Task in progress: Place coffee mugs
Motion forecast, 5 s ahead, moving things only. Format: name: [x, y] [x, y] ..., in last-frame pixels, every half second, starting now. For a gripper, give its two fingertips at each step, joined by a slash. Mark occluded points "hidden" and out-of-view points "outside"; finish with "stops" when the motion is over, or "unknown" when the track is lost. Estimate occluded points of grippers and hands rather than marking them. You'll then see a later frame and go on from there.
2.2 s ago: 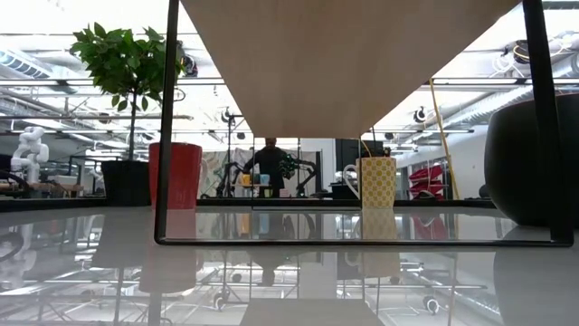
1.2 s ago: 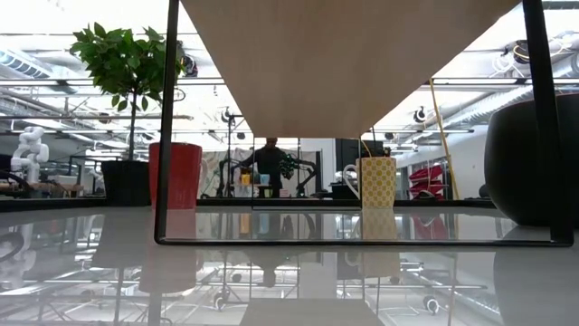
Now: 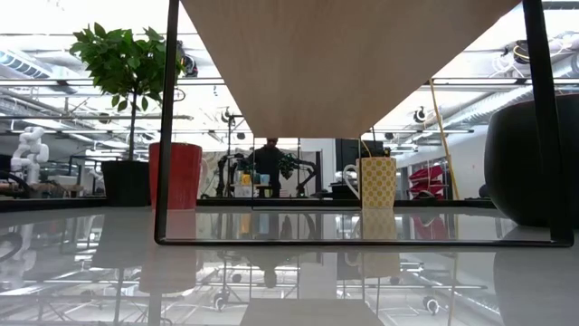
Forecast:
robot's left gripper: outside [215, 4]/outside outside [210, 1]/outside [224, 17]/outside [229, 12]/outside [227, 15]/outside [223, 17]/outside [222, 15]/outside [222, 14]/outside [205, 29]/outside
robot's right gripper: outside outside outside [387, 25]/[385, 29] [383, 29]/[381, 33] [374, 39]/[372, 42] [371, 47]/[368, 51] [368, 55]/[366, 59] [366, 58]/[365, 61] [366, 56]/[365, 61] [373, 39]/[371, 47]

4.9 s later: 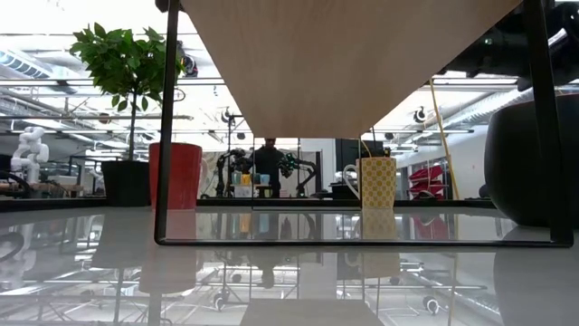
red mug: [176, 176] [176, 176] [176, 176] [176, 176] [176, 176] [169, 174] [177, 131] [189, 78] [193, 37] hidden hidden
robot's left gripper: [214, 22]/outside [186, 59]/[196, 40] [175, 84]/[182, 80] [180, 123]/[172, 126] [190, 142]/[178, 148] [160, 165]/[157, 166] [177, 122]/[177, 122] [215, 47]/[216, 45] [217, 8]/[219, 6] outside outside
robot's right gripper: [371, 43]/[369, 50] [386, 19]/[383, 30] outside outside outside outside outside outside outside outside outside

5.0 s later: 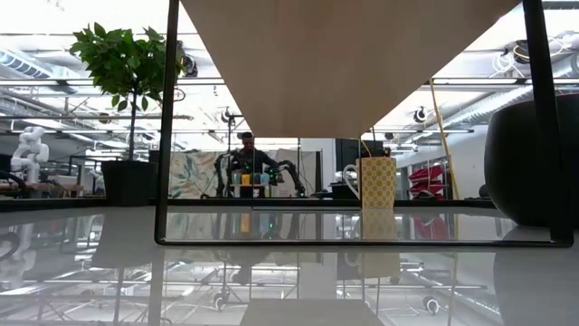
robot's right gripper: outside outside outside outside outside/[291, 10] [294, 15]/[300, 23] [288, 7]/[294, 12] [286, 3]/[293, 8] outside/[292, 6] outside/[292, 4] outside/[292, 3]

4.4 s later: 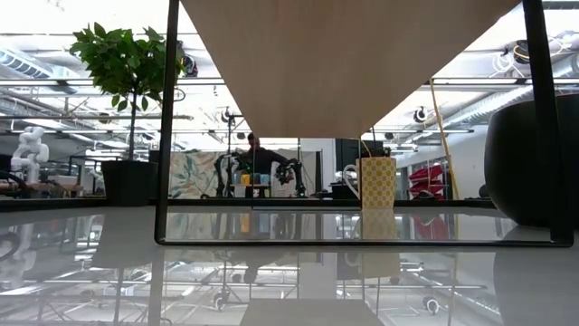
robot's right gripper: outside/[292, 5] outside/[292, 3] outside/[293, 5] outside/[299, 7] outside outside outside outside outside outside outside

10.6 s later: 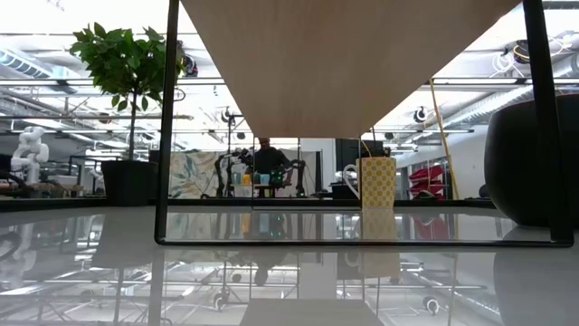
robot's left gripper: outside outside outside [261, 3]/[260, 1] [272, 9]/[271, 7] [273, 10]/[272, 8] [271, 12]/[270, 11] [276, 19]/[272, 14] [266, 13]/[263, 6] [253, 4]/outside outside
robot's right gripper: outside outside/[386, 3] outside outside outside outside outside outside outside outside outside

